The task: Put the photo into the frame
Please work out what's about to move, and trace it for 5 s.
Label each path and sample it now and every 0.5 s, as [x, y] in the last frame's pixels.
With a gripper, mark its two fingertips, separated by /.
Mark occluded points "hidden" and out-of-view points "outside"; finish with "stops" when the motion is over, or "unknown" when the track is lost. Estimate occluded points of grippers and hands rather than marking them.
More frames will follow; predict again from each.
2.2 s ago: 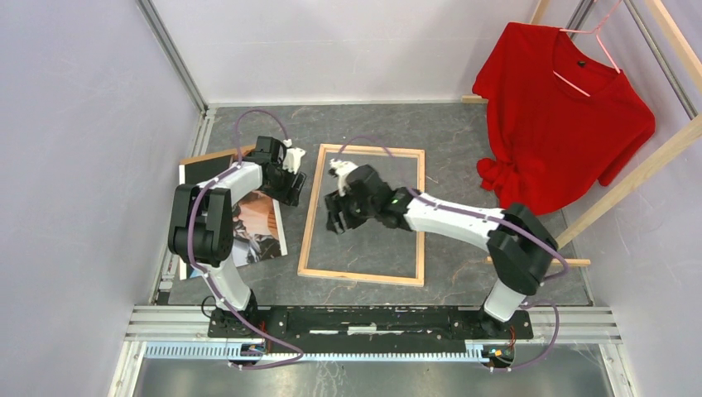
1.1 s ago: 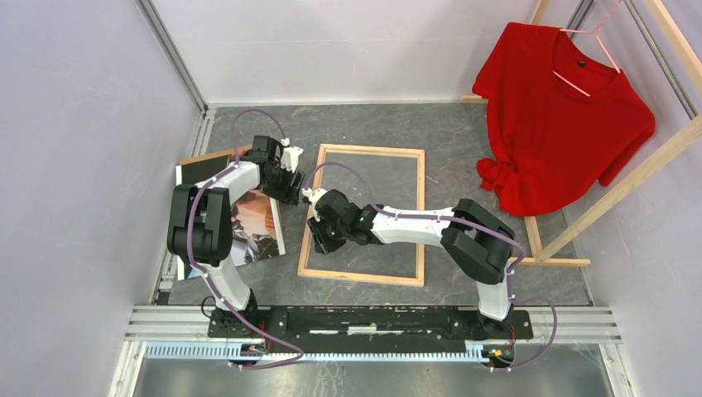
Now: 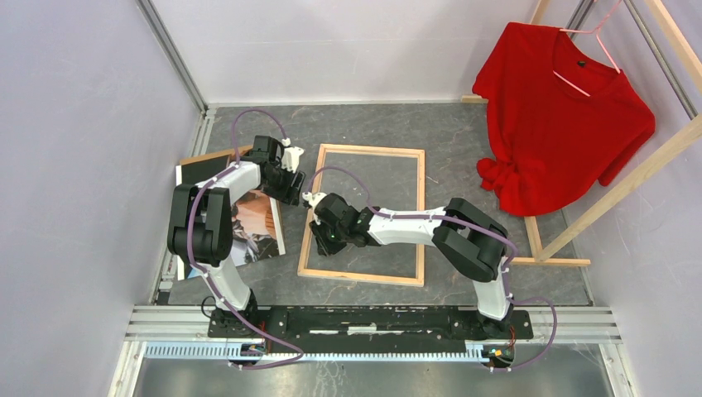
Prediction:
photo print with white back: [228, 211] [228, 211] [228, 211] [228, 211] [228, 211] [228, 211] [228, 211] [229, 210] [245, 202] stops
brown backing board: [229, 206] [229, 206] [229, 206] [229, 206] [229, 206] [229, 206] [229, 206] [230, 206] [244, 198] stops
robot's left gripper: [283, 196]/[298, 203] [283, 196]/[298, 203] [283, 196]/[298, 203] [293, 201]/[308, 209] [302, 203]/[316, 212] [250, 167]/[271, 174] [156, 226]/[180, 228] [153, 231]/[174, 234] [178, 214]/[197, 219] [186, 212]/[205, 218] [187, 213]/[205, 218]
robot's right gripper: [320, 252]/[323, 249] [313, 252]/[316, 250] [312, 251]/[315, 249] [338, 224]/[343, 221] [386, 223]/[393, 221] [317, 203]/[334, 195] [272, 229]/[290, 220] [274, 228]/[294, 218] [279, 228]/[298, 219] [285, 238]/[305, 232] [281, 249]/[300, 245]

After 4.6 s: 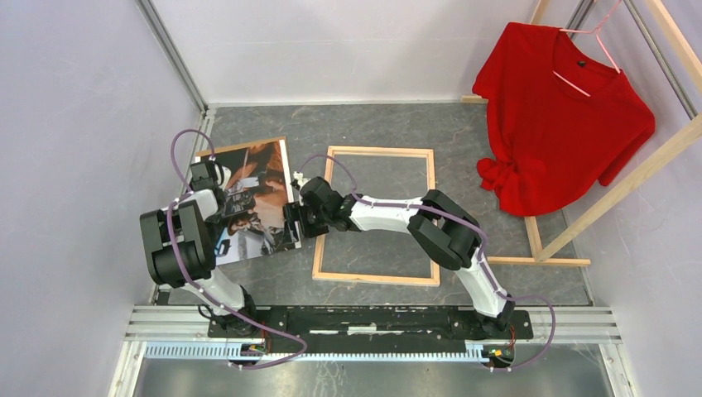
robot's right gripper: [284, 242]/[304, 236] [281, 250]/[300, 245] [280, 253]/[298, 250] [282, 255]/[298, 255] [281, 248]/[295, 250] [281, 250]/[298, 250] [282, 256]/[300, 255] [269, 253]/[284, 254] [272, 247]/[286, 249] [269, 230]/[281, 231] [283, 232]/[287, 233]

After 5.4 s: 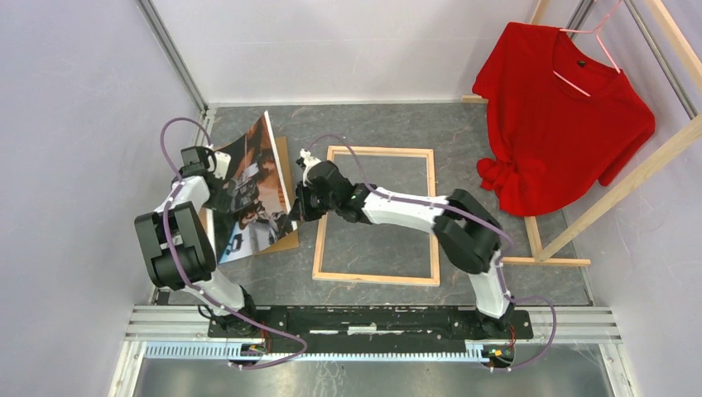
photo print with white back: [249, 190] [323, 186] [401, 188] [396, 215] [384, 215] stops
robot's left gripper: [192, 202]/[220, 209] [206, 195]/[234, 201] [214, 202]/[241, 208] [216, 206]/[243, 213] [214, 208]/[241, 214] [214, 208]/[241, 214] [214, 208]/[241, 215] [213, 208]/[241, 214] [213, 208]/[240, 215] [191, 199]/[218, 203] [165, 219]/[189, 222]
robot's right gripper: [291, 215]/[291, 215] [411, 138]/[411, 138] [399, 212]/[399, 212] [359, 252]/[359, 252] [340, 234]/[340, 234] [344, 229]/[344, 229] [354, 238]/[354, 238] [340, 240]/[361, 232] [324, 240]/[352, 228] [300, 217]/[327, 206] [277, 220]/[302, 210]

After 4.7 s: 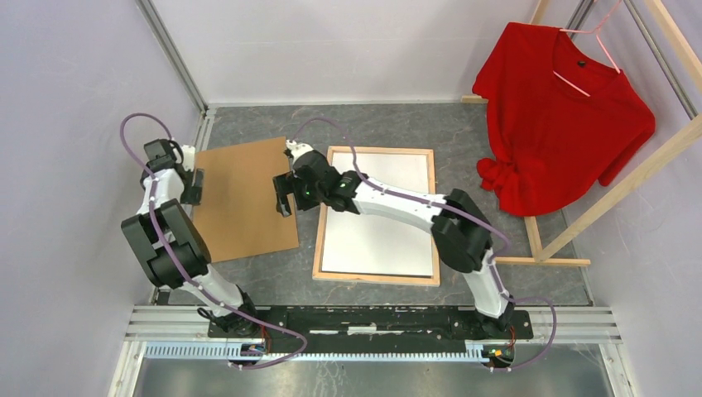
wooden picture frame: [377, 215] [377, 215] [377, 215] [377, 215] [377, 215] [377, 215] [378, 215] [380, 215] [392, 214] [401, 213] [401, 213]
photo print with white back: [378, 214] [378, 214] [378, 214] [378, 214] [378, 214] [378, 214] [379, 214] [380, 214] [392, 213] [401, 212] [401, 212]
brown backing board: [244, 198] [244, 199] [247, 199] [251, 201] [257, 204] [263, 209] [267, 210] stops
robot's left gripper: [166, 201]/[192, 203] [164, 216]/[187, 218] [167, 213]/[189, 217] [180, 206]/[202, 211] [185, 206]/[207, 212] [196, 203]/[217, 209] [204, 209]/[225, 214] [185, 207]/[212, 211] [191, 215]/[217, 218] [196, 203]/[220, 205] [195, 199]/[216, 200]
robot's right gripper: [279, 208]/[305, 197] [275, 219]/[300, 210] [267, 212]/[291, 207] [276, 218]/[299, 218] [279, 221]/[298, 226] [261, 200]/[266, 205] [246, 205]/[266, 204] [283, 225]/[309, 220] [293, 219]/[320, 216] [310, 213]/[337, 212] [304, 205]/[332, 205]

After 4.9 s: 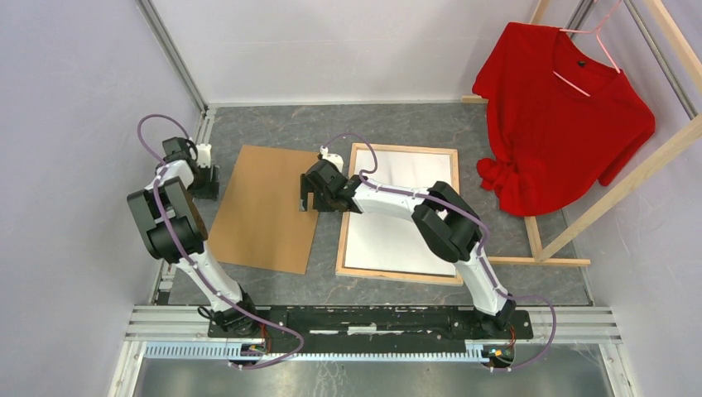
brown backing board: [270, 208] [273, 209] [276, 212] [280, 213] [291, 212] [300, 215] [306, 218] [310, 218] stops
robot's left gripper: [194, 198]/[216, 198] [205, 196]/[226, 198] [205, 195]/[227, 198] [216, 194]/[236, 199] [229, 195]/[247, 201] [239, 195]/[257, 202] [243, 195]/[261, 202] [251, 196]/[266, 203] stops
robot's right gripper: [304, 205]/[331, 205] [298, 202]/[325, 204] [298, 202]/[323, 210] [305, 204]/[327, 215] [318, 197]/[340, 209] [327, 202]/[351, 213] [337, 213]/[363, 220] [346, 222]/[369, 228] [344, 226]/[364, 232] [343, 228]/[362, 234] [342, 228]/[359, 235]

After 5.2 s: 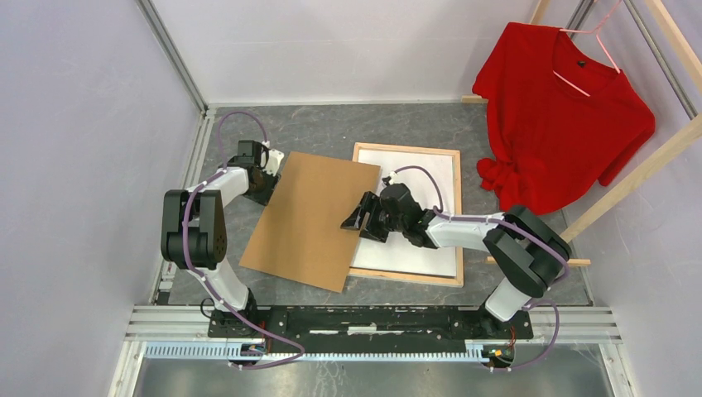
brown backing board: [313, 218] [310, 211] [311, 203] [308, 158] [308, 145] [293, 157] [293, 156] [304, 171] [307, 185] [304, 176] [299, 161]
robot's left gripper: [255, 198]/[267, 203] [256, 198]/[267, 203] [255, 201]/[274, 210] [264, 154]/[285, 180] [267, 194]/[276, 226] [271, 188]/[272, 194] [271, 181]/[271, 181] [272, 187]/[272, 187] [277, 200]/[277, 200] [277, 202]/[277, 202] [266, 163]/[279, 195]
robot's right gripper: [342, 225]/[358, 234] [337, 207]/[348, 215] [333, 204]/[334, 205] [335, 146]/[335, 146] [335, 144]/[335, 144] [321, 156]/[321, 156] [333, 154]/[349, 159] [375, 186]/[387, 151] [352, 206]/[352, 172] [341, 193]/[341, 173] [340, 184]/[340, 184]

